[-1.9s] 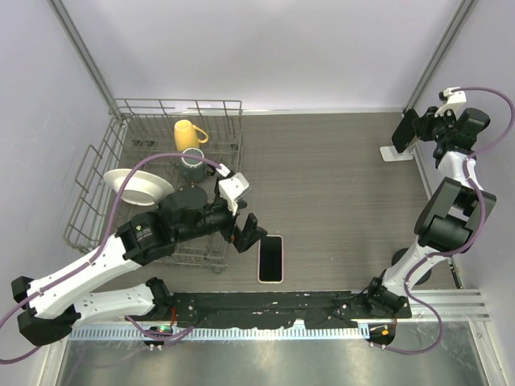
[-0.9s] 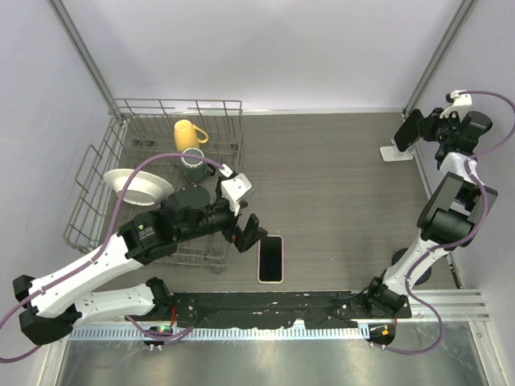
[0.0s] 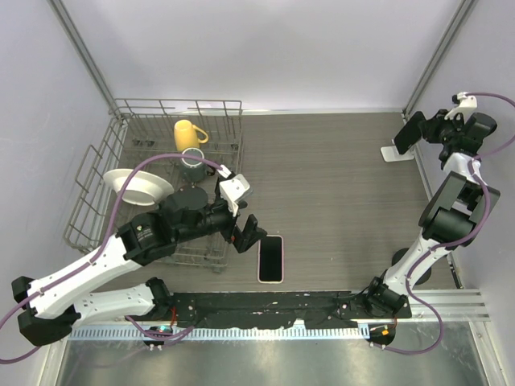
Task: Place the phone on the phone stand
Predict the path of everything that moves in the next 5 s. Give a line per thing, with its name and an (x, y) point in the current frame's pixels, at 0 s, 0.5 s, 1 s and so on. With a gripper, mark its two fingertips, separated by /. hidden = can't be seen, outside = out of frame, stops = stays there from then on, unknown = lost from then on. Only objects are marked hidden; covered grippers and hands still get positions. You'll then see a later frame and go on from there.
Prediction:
black round-base phone stand: (418, 258) (418, 258) (418, 258) (418, 258) (418, 258) (418, 258) (418, 258) (415, 257) (382, 241) (326, 217) (294, 202)
robot's left gripper: (247, 205)/(267, 232) (248, 205)/(267, 232) (249, 206)/(268, 233) (250, 212)/(268, 237) (251, 225)/(267, 248) (247, 224)/(263, 247) (246, 224)/(261, 249) (247, 224)/(262, 249) (252, 224)/(268, 248) (253, 218)/(272, 238) (241, 207)/(263, 223)
robot's right gripper: (421, 124)/(424, 124) (425, 118)/(437, 119) (431, 112)/(455, 118) (399, 110)/(426, 122) (390, 192)/(417, 211) (417, 217)/(443, 244) (414, 232)/(436, 255) (415, 239)/(425, 248) (411, 229)/(417, 233) (325, 178)/(331, 177) (297, 196)/(301, 192)

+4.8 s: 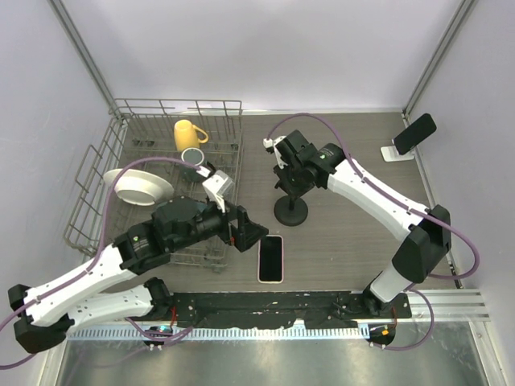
robot's left gripper: (247, 212)/(268, 229) (247, 207)/(269, 221) (249, 199)/(270, 200) (273, 200)/(293, 198) (287, 196)/(302, 191) (291, 192)/(299, 189) (293, 192)/(298, 189) (292, 192)/(297, 187) (293, 191)/(298, 187) stops
robot's right gripper: (293, 194)/(298, 190) (298, 201)/(308, 190) (299, 192)/(325, 183) (308, 196)/(319, 208) (305, 195)/(307, 205) (304, 196)/(305, 206) (305, 195)/(305, 205) (305, 193)/(305, 203) (306, 194)/(306, 201) (311, 194)/(313, 200) (313, 192)/(316, 197)

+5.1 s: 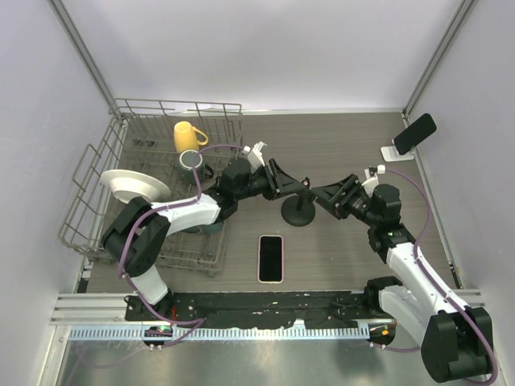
robot's left gripper: (297, 190)/(303, 186) (298, 190)/(304, 187) (298, 190)/(304, 187) (299, 190)/(304, 186) (302, 191)/(307, 187) (303, 191)/(308, 187) (294, 197)/(309, 191) (283, 207)/(303, 205) (253, 185)/(275, 194) (218, 182)/(242, 192) (202, 196)/(225, 207)
robot's right gripper: (313, 190)/(317, 199) (313, 190)/(314, 201) (312, 188)/(310, 198) (309, 188)/(307, 196) (312, 187)/(313, 196) (313, 186)/(315, 194) (312, 187)/(315, 196) (317, 187)/(325, 198) (313, 207)/(330, 211) (262, 253)/(285, 250) (250, 264)/(274, 264)

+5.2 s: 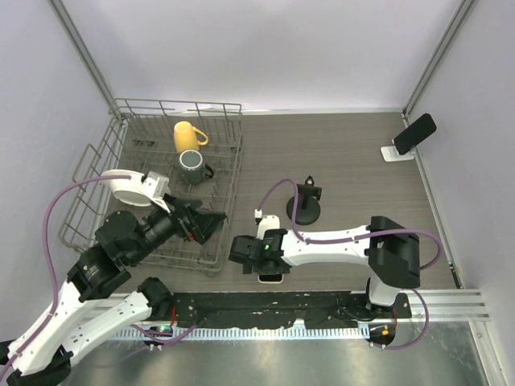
robot's left gripper: (203, 201)/(226, 212) (204, 203)/(227, 215) (205, 202)/(229, 215) (208, 203)/(231, 215) (209, 203)/(233, 215) (215, 207)/(238, 217) (223, 213)/(245, 219) stops
robot's right gripper: (253, 267)/(278, 266) (259, 270)/(284, 269) (260, 269)/(285, 269) (261, 267)/(286, 267) (262, 267)/(286, 267) (263, 266)/(287, 263) (266, 260)/(291, 258) (263, 269)/(287, 264) (263, 260)/(287, 254) (261, 248)/(285, 242) (261, 252)/(284, 245)

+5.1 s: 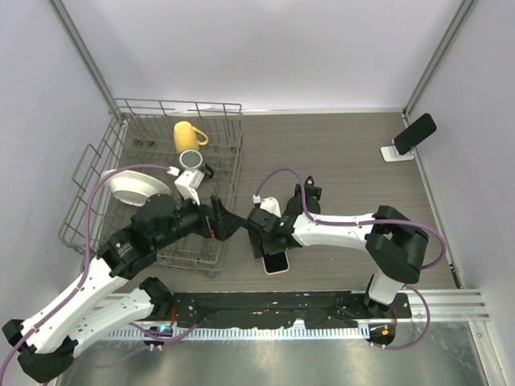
phone in pink case: (272, 250) (272, 250) (272, 250) (272, 250) (272, 250) (274, 251) (279, 236) (284, 227) (285, 226) (277, 228) (263, 221)
robot's left gripper: (222, 211)/(244, 219) (221, 210)/(244, 218) (221, 210)/(244, 218) (221, 210)/(243, 218) (221, 210)/(243, 218) (222, 211)/(243, 218) (228, 211)/(249, 212) (259, 220)/(276, 217) (275, 216)/(284, 214) (274, 217)/(277, 217) (260, 210)/(263, 211)
robot's right gripper: (261, 252)/(284, 245) (262, 252)/(285, 245) (262, 252)/(285, 245) (263, 252)/(286, 244) (263, 252)/(285, 246) (264, 252)/(286, 244) (268, 241)/(291, 233) (273, 229)/(295, 219) (273, 230)/(295, 219) (265, 235)/(286, 221) (267, 259)/(284, 242)

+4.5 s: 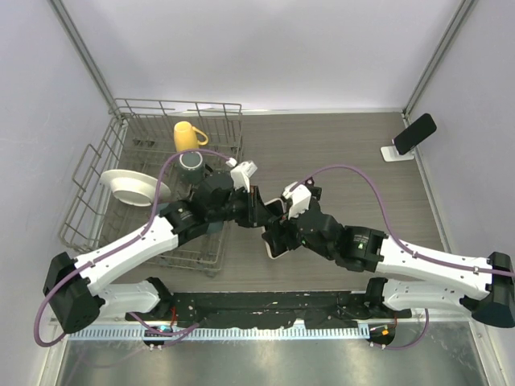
phone in pink case: (276, 228) (262, 220) (271, 235) (273, 238) (274, 236) (270, 234) (259, 222) (240, 211) (244, 219) (252, 226) (263, 237)
black round-base phone stand: (304, 201) (304, 201) (304, 201) (304, 201) (304, 201) (304, 201) (304, 201) (304, 201) (304, 201) (301, 202) (293, 205)
robot's left gripper: (273, 218)/(275, 218) (261, 210)/(263, 211) (273, 224)/(274, 227) (275, 229)/(275, 232) (276, 225)/(277, 227) (279, 219)/(280, 221) (260, 200)/(262, 202) (244, 193)/(247, 195) (250, 203)/(253, 204) (252, 204)/(255, 205) (266, 217)/(267, 220)
robot's right gripper: (264, 236)/(285, 222) (268, 259)/(284, 243) (271, 250)/(277, 242) (264, 249)/(268, 240) (267, 246)/(267, 244) (263, 244)/(264, 241) (274, 238)/(286, 230) (315, 207)/(328, 207) (316, 197)/(325, 197) (317, 195)/(322, 195) (313, 194)/(318, 193)

